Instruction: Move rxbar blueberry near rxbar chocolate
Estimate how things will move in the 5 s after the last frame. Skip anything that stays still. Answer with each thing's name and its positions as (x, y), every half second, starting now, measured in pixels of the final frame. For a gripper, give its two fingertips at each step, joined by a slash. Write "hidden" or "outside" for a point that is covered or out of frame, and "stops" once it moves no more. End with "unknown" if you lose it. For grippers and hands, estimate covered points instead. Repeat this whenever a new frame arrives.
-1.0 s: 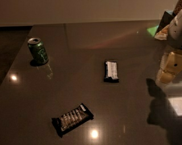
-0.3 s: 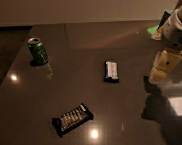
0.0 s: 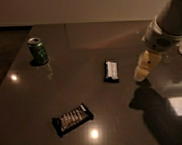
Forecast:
dark blue snack bar with white label: (111, 72) (111, 72) (111, 72) (111, 72) (111, 72) (111, 72) (110, 73) (104, 76) (93, 79) (87, 82) (85, 87)
robot gripper: (137, 80)/(143, 39) (121, 79)/(136, 45) (107, 78)/(132, 53) (101, 79)/(127, 60) (98, 79)/(123, 65) (104, 76)/(116, 69) (106, 76)/(112, 71) (102, 78)/(107, 73) (92, 82)/(96, 76) (87, 86)/(90, 79) (86, 90)/(88, 83)

